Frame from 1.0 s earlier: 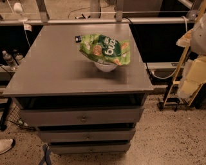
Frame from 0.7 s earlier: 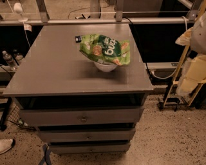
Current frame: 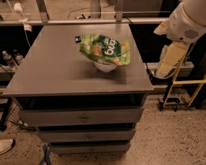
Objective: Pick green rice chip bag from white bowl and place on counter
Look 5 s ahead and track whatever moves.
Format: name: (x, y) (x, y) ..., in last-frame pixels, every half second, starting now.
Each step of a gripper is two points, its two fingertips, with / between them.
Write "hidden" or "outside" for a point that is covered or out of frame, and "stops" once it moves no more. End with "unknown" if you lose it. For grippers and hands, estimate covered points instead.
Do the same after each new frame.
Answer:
green rice chip bag: (105, 50) (105, 50) (105, 50) (105, 49) (105, 48) (104, 45) (103, 38) (104, 32) (103, 31) (106, 18) (108, 11)
robot gripper with yellow fingers: (159, 76)/(155, 32) (141, 70)/(138, 31) (122, 63)/(120, 31) (107, 58)/(107, 32) (101, 54)/(104, 37) (101, 47)/(103, 40) (101, 38)/(103, 33) (101, 32)/(103, 26) (101, 31)/(103, 25) (104, 18)/(105, 13) (106, 12)/(108, 7)

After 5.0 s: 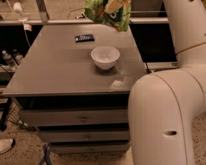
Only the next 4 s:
green rice chip bag: (108, 11) (113, 14) (117, 18) (116, 23) (116, 29) (115, 33) (115, 35) (115, 37) (115, 38)
robot gripper with yellow fingers: (106, 12)/(108, 7) (110, 15)/(112, 10) (114, 18)/(115, 14) (114, 24)/(115, 19) (114, 29)/(115, 25) (113, 34)/(115, 28) (112, 38)/(114, 27) (111, 42)/(114, 25) (115, 39)/(119, 20)

